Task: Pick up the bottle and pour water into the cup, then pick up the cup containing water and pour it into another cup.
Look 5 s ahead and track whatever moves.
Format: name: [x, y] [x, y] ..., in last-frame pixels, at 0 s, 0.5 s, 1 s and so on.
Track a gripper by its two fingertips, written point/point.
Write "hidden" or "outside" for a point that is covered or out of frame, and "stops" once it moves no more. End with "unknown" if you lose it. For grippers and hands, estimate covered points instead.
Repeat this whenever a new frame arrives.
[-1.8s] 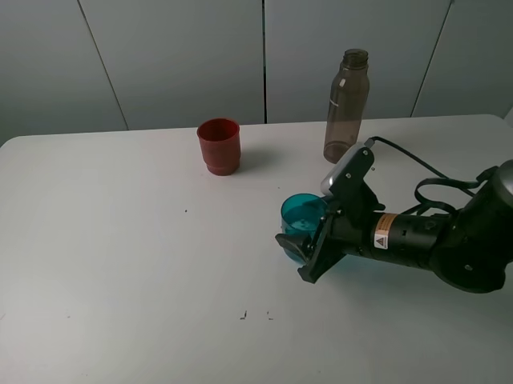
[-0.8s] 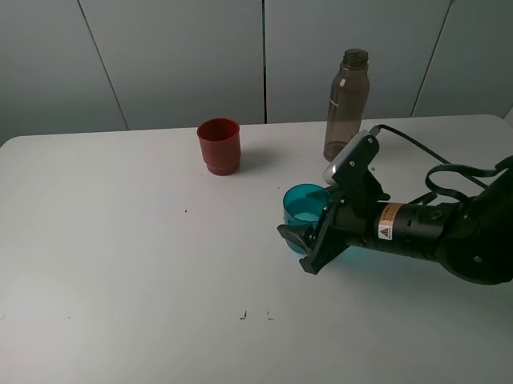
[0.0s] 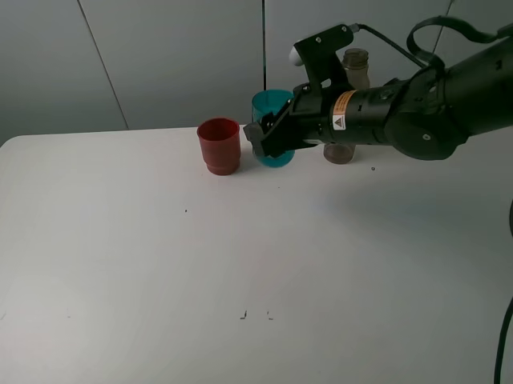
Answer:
translucent teal cup: [273, 129] [262, 85] [242, 80] [249, 82] [250, 82] [248, 82] [247, 83] [244, 81] [243, 79] stops
black robot gripper: [245, 130]/[283, 114] [235, 85]/[272, 75] [219, 78]/[253, 71] [227, 79]/[261, 73] [228, 83]/[261, 71] [226, 87]/[257, 70] [227, 90]/[254, 69] [226, 90]/[251, 65] [225, 89]/[248, 62] [226, 90]/[246, 61] [230, 94]/[242, 57]

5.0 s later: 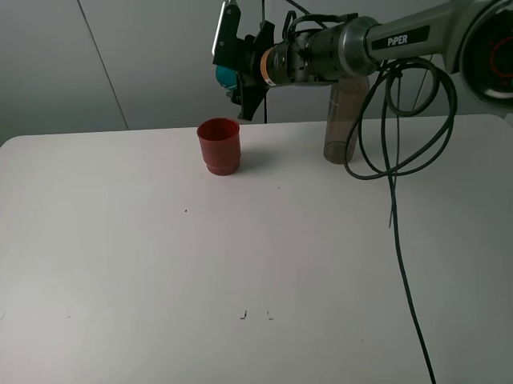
translucent teal cup: [243, 77] [241, 74] [240, 73] [240, 73] [239, 73] [238, 73] [238, 71] [235, 64] [234, 62] stops
black robot gripper: [229, 94]/[242, 58] [233, 96]/[238, 53] [234, 96]/[236, 52] [237, 97]/[234, 52] [240, 96]/[230, 53] [242, 95]/[227, 53] [244, 93]/[225, 53] [242, 86]/[222, 45] [244, 82]/[219, 44] [246, 80]/[215, 48] [246, 79]/[213, 50]

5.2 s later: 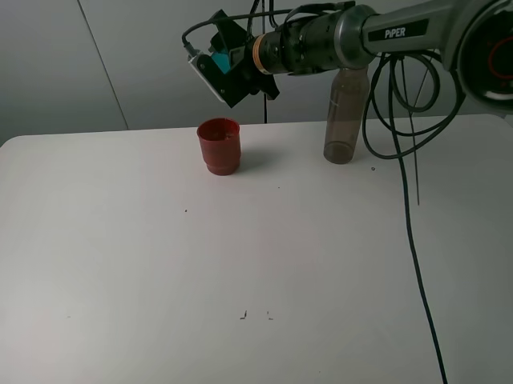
translucent teal cup: [230, 65] [227, 64] [230, 57] [249, 59] [270, 73] [295, 112] [324, 140] [355, 159] [388, 176] [389, 180] [383, 184]
black robot gripper: [246, 78]/[212, 51] [243, 79]/[209, 51] [230, 81]/[220, 37] [234, 70]/[251, 43] [244, 75]/[281, 60] [268, 112]/[309, 101] [295, 139]/[339, 129] [324, 159]/[371, 147] [358, 172]/[404, 164] [361, 172]/[407, 169] [358, 177]/[403, 173]

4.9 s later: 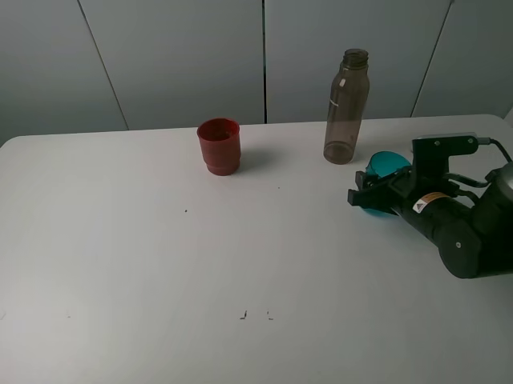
black robot gripper: [358, 176]/[402, 174] [359, 181]/[405, 172] [360, 186]/[407, 170] [383, 167]/[416, 145] [461, 229]/[497, 216] outside outside outside outside outside outside

